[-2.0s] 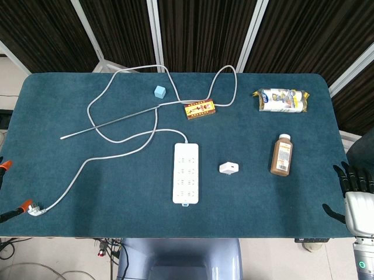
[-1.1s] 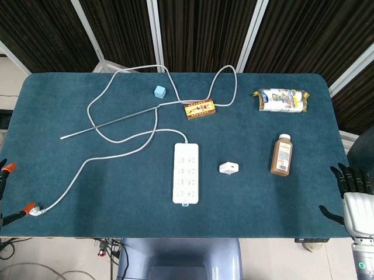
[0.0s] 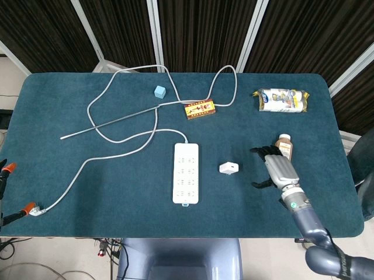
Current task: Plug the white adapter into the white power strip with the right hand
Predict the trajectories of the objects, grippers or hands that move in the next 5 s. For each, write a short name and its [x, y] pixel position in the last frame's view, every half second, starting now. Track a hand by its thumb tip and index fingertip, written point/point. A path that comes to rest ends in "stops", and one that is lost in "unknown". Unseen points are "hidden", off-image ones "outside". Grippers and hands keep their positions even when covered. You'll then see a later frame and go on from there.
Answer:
white adapter: [229, 168] [229, 168] [229, 168] [229, 168] [229, 168] [228, 168] [225, 168] [221, 166] [214, 163] [207, 163] [201, 164]
right hand: [252, 184]/[251, 150] [229, 179]/[227, 150] [228, 175]/[227, 156] [229, 174]/[228, 160] [228, 174]/[228, 161] [225, 173]/[226, 161] [222, 172]/[223, 161] [219, 170]/[219, 159] [212, 168]/[209, 156] [204, 169]/[202, 155] [197, 170]/[197, 156]

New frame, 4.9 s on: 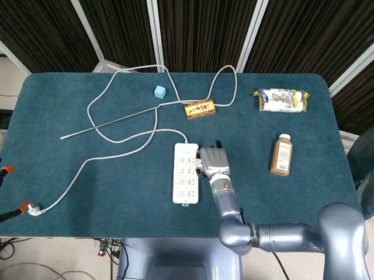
white adapter: [202, 163] [198, 165] [196, 167] [196, 167] [196, 167] [195, 168] [194, 169] stops
right hand: [198, 170]/[198, 156] [193, 171]/[193, 159] [192, 172]/[192, 160] [192, 173]/[192, 161] [192, 173]/[192, 162] [191, 174]/[191, 162] [190, 174]/[190, 163] [190, 174]/[190, 163] [190, 175]/[189, 164] [190, 176]/[189, 165] [191, 178]/[188, 166]

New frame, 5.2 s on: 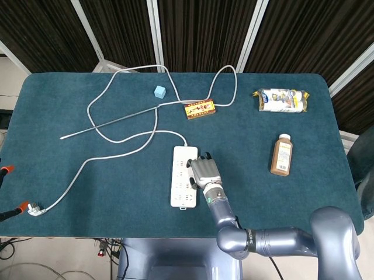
left hand: [28, 202]/[13, 167] [30, 202]/[16, 168] [30, 203]/[16, 168] [32, 203]/[18, 169] [32, 204]/[18, 169] stops
right hand: [191, 178]/[188, 167] [198, 179]/[193, 162] [207, 167]/[205, 143] [212, 151]/[214, 124] [216, 157]/[220, 137] [216, 155]/[221, 144] [223, 146]/[231, 146] [229, 141]/[231, 150] [210, 163]/[214, 173] [200, 173]/[204, 181] [196, 176]/[200, 184]

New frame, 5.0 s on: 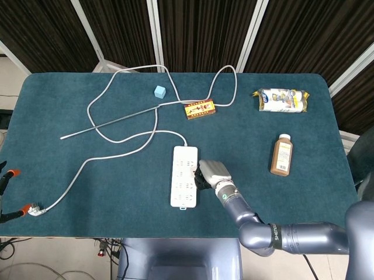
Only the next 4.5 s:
right hand: [196, 176]/[200, 184] [194, 173]/[198, 181] [190, 173]/[195, 181] [187, 172]/[191, 180] [184, 171]/[188, 179] [183, 170]/[187, 179] [185, 164]/[189, 173] [197, 152]/[201, 160] [237, 145]/[243, 139] [277, 164]/[283, 124]

